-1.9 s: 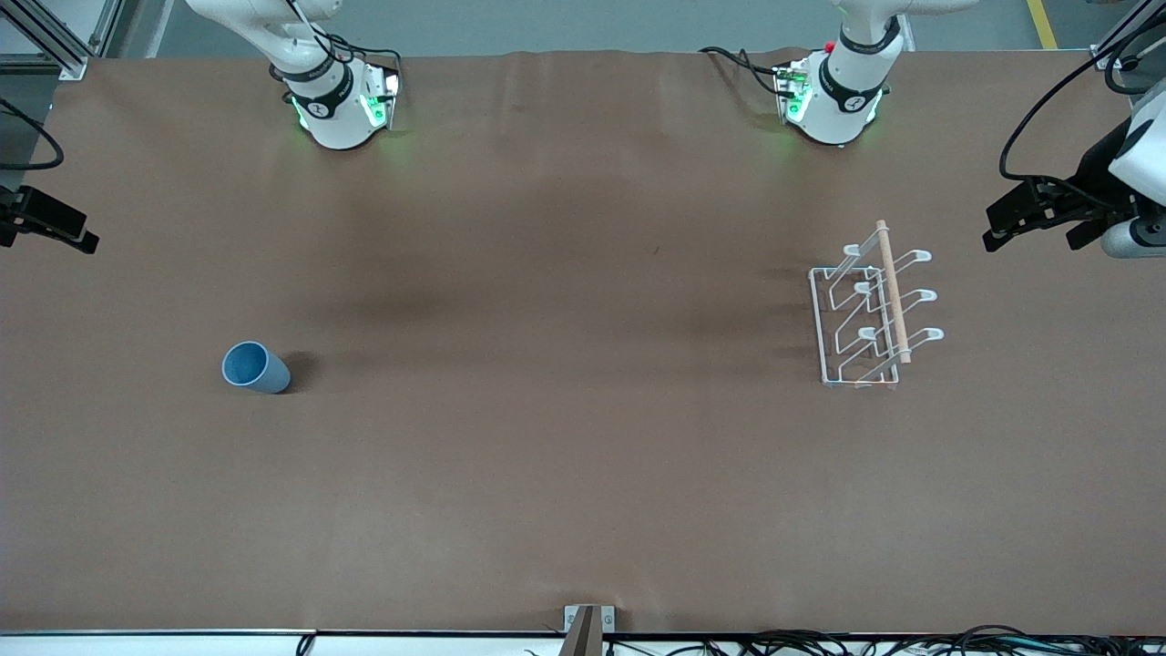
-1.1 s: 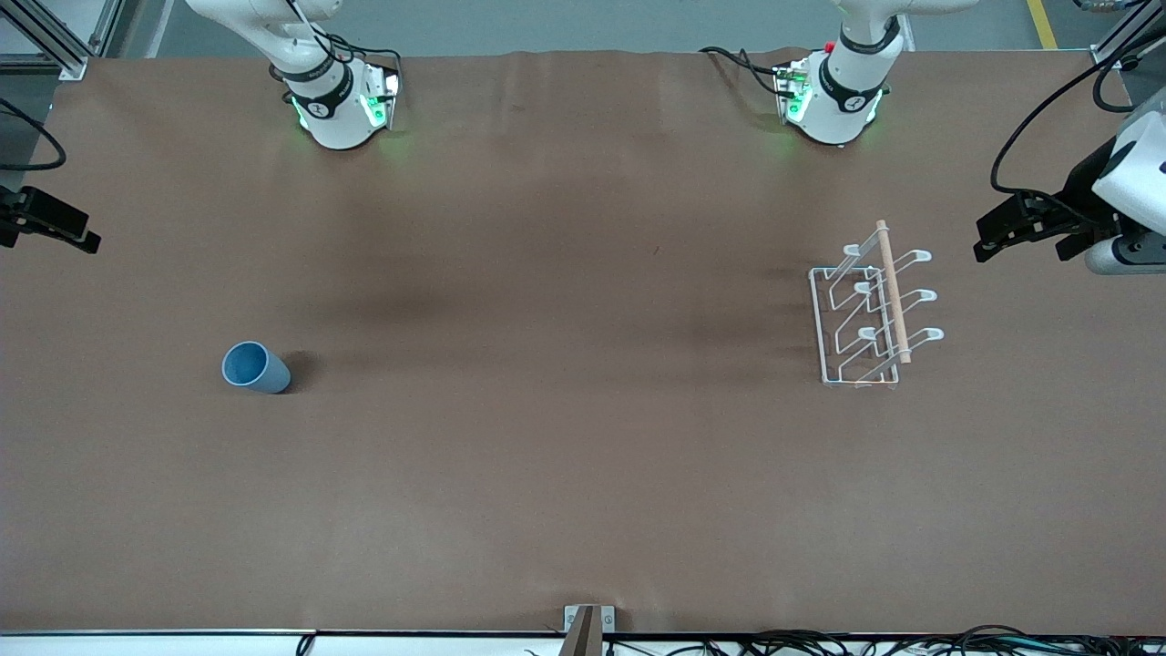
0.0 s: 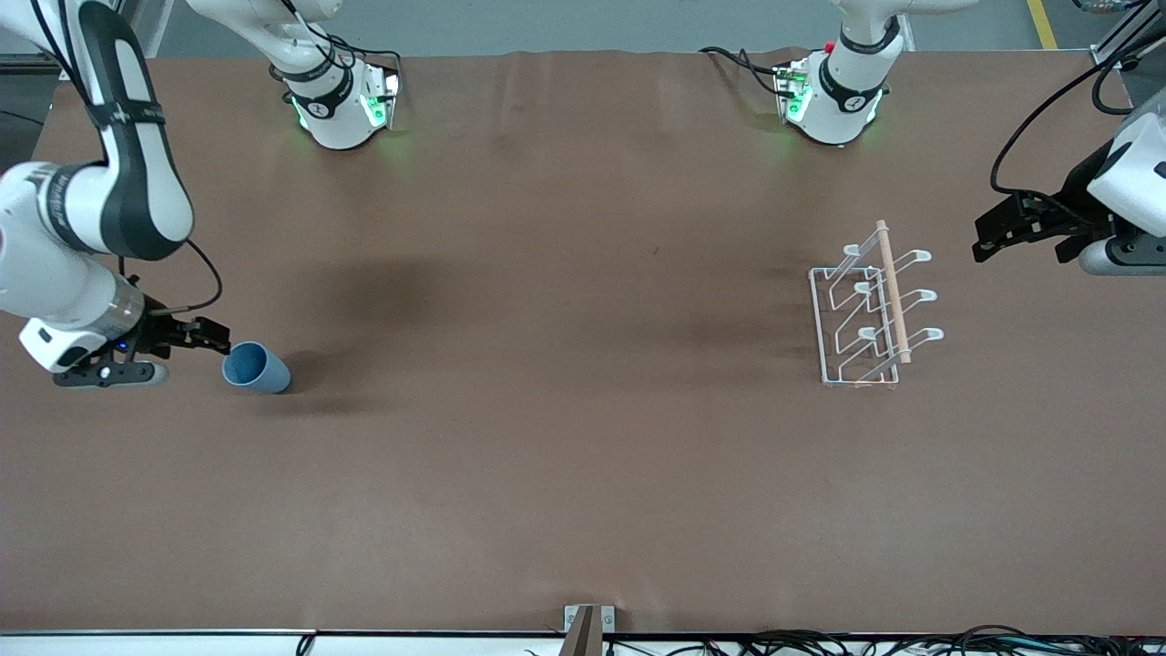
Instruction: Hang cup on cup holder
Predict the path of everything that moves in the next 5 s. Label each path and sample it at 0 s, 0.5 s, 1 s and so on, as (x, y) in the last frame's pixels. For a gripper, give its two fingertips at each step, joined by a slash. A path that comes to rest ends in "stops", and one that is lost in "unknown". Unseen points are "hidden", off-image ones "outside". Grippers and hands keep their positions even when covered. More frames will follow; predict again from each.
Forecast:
blue cup: (257, 368) (257, 368) (258, 368) (255, 373) (253, 373) (267, 370) (378, 327) (478, 285) (552, 245) (574, 229) (584, 223)
robot's left gripper: (979, 256)/(1055, 256) (977, 258)/(1054, 258) (975, 260)/(1051, 260) (974, 260)/(1050, 260) (972, 260)/(1048, 261) (970, 259)/(1045, 261) (969, 259)/(1046, 261) (969, 258)/(1046, 262) (954, 239)/(1027, 277) (849, 204)/(895, 265) (710, 177)/(736, 239)
robot's right gripper: (167, 353)/(223, 349) (193, 373)/(244, 369) (201, 378)/(250, 375) (226, 379)/(238, 378) (225, 378)/(228, 378) (234, 375)/(237, 375) (362, 330)/(364, 329) (468, 283)/(470, 283) (545, 243)/(546, 243) (564, 227)/(566, 227) (574, 223)/(576, 223)

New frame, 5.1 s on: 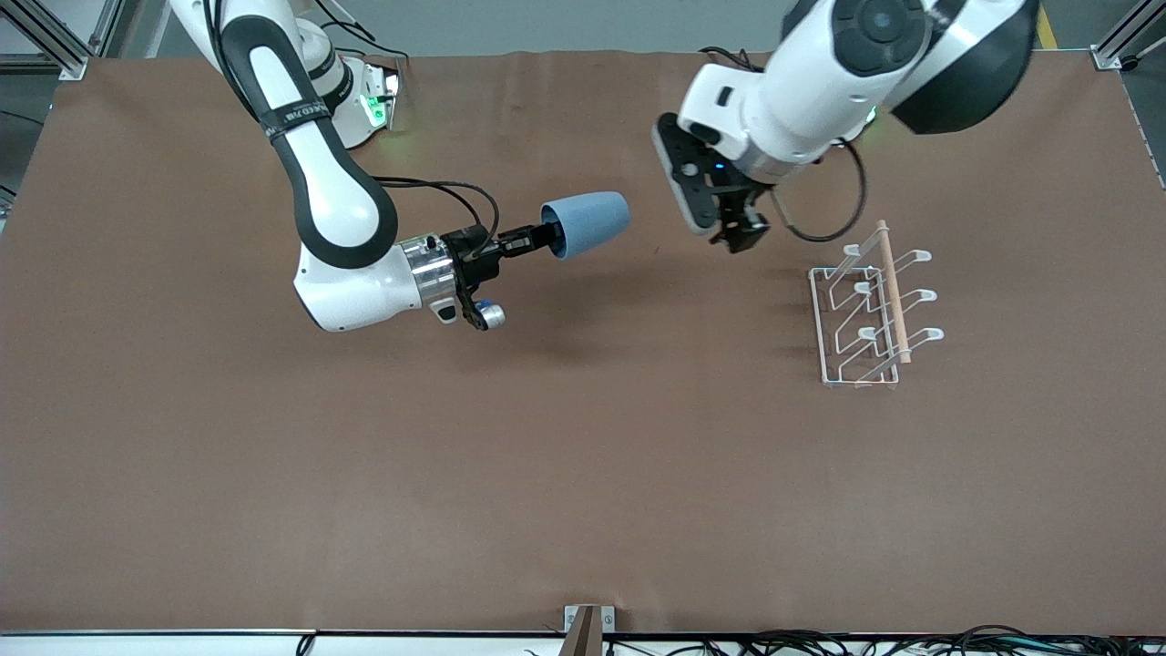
blue cup: (585, 222) (585, 225) (585, 228) (586, 230) (588, 232) (619, 239) (711, 257) (803, 275) (869, 293) (874, 310) (880, 328)
robot's left gripper: (691, 176)/(716, 238) (599, 169)/(619, 229) (582, 187)/(603, 246) (576, 203)/(596, 258) (574, 207)/(591, 254) (581, 213)/(596, 260) (673, 234)/(683, 282) (803, 260)/(812, 306) (864, 283)/(867, 329) (885, 302)/(882, 348) (885, 309)/(881, 353)
robot's right gripper: (574, 223)/(576, 223) (575, 226)/(576, 226) (575, 227)/(577, 227) (577, 228)/(579, 228) (577, 229)/(579, 229) (570, 235)/(582, 234) (486, 289)/(504, 294) (333, 327)/(359, 333) (185, 321)/(229, 327) (96, 279)/(155, 284) (7, 236)/(79, 244)

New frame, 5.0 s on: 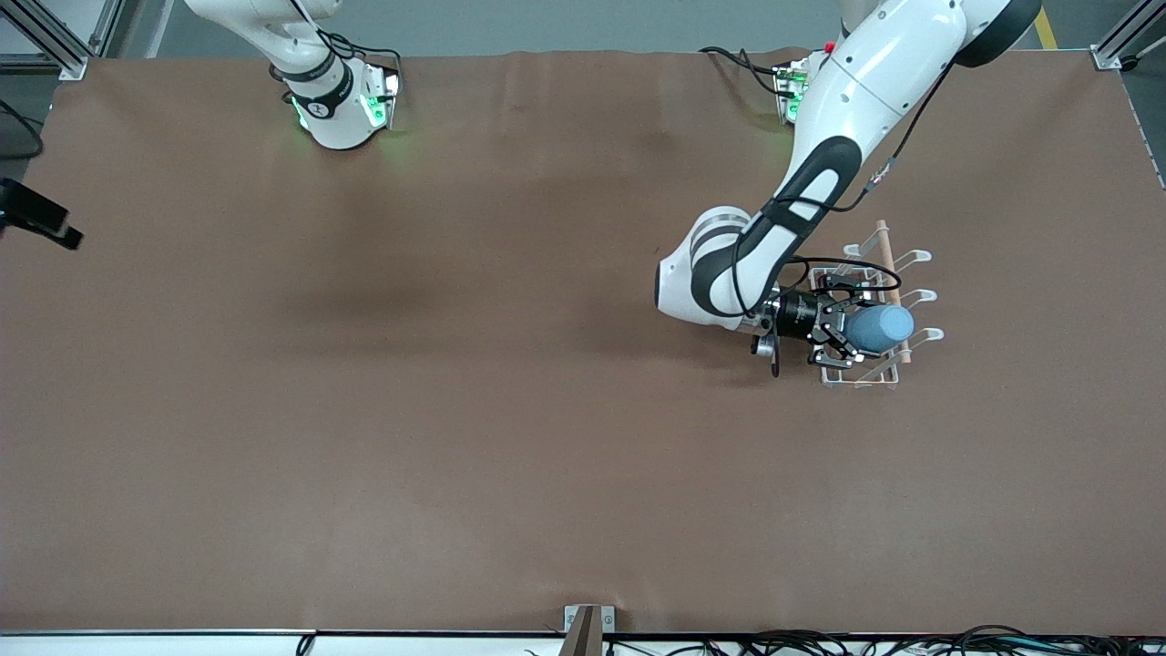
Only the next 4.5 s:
blue cup: (880, 328) (873, 333) (847, 341) stops
robot's left gripper: (885, 309)/(880, 353) (887, 311)/(886, 359) (893, 301)/(903, 353) (882, 302)/(931, 323) (884, 312)/(953, 317) (913, 298)/(983, 297) (967, 275)/(1039, 271) (1014, 228)/(1095, 227) (1019, 229)/(1099, 228) (989, 232)/(1069, 233)
robot's right gripper: (3, 234)/(76, 242) outside/(44, 230) outside/(51, 238) stops

